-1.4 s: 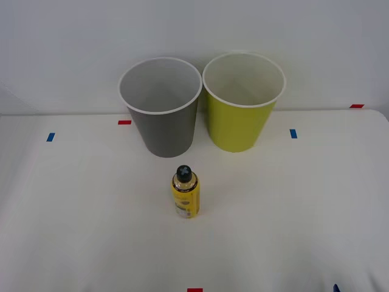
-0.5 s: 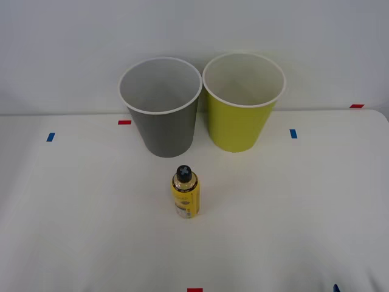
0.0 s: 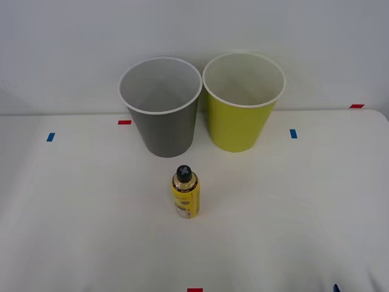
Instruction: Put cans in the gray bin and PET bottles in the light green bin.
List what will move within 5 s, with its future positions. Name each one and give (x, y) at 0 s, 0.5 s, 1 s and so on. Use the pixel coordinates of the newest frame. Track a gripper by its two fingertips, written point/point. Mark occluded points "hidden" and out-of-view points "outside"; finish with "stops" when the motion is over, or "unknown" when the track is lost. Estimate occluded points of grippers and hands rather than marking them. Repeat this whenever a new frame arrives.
robot's left gripper: outside outside outside outside outside outside outside (106, 283)/(65, 266) (145, 259)/(110, 234) (169, 229)/(136, 204) (185, 217)/(153, 191)

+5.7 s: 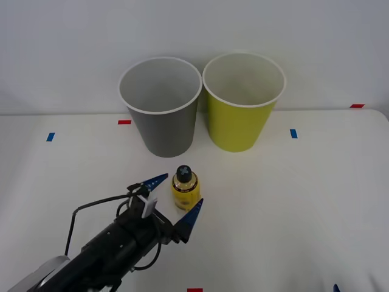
yellow PET bottle with black cap: (186, 193) (186, 193) (183, 192) (181, 192) (168, 184) (137, 156) (120, 79) (162, 45) (213, 18) (245, 19) (256, 23)
robot's left gripper: (200, 201)/(168, 177) (209, 191)/(177, 169) (202, 186)/(183, 173) (195, 183)/(188, 178) (182, 176)/(175, 171) (147, 155)/(139, 150) (133, 74)/(123, 69) (178, 20)/(167, 15) outside outside (271, 4)/(261, 1)

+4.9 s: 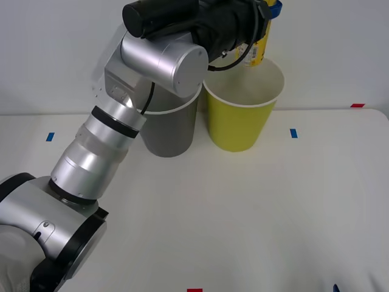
yellow PET bottle with black cap: (257, 23) (255, 24) (258, 25) (246, 96) (246, 104) stops
robot's left gripper: (272, 2)/outside (271, 4)/(261, 1) (279, 7)/(257, 1) (273, 15)/outside (205, 58)/(162, 39) (155, 113)/(112, 97) (140, 149)/(97, 138) (126, 167)/(83, 157) (120, 211)/(76, 199) (119, 247)/(75, 236) (123, 273)/(79, 262)

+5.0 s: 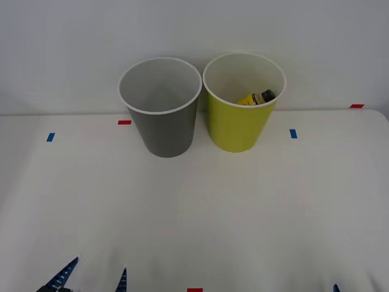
robot's left gripper: (123, 273)/(79, 262) (115, 280)/(69, 272) stops

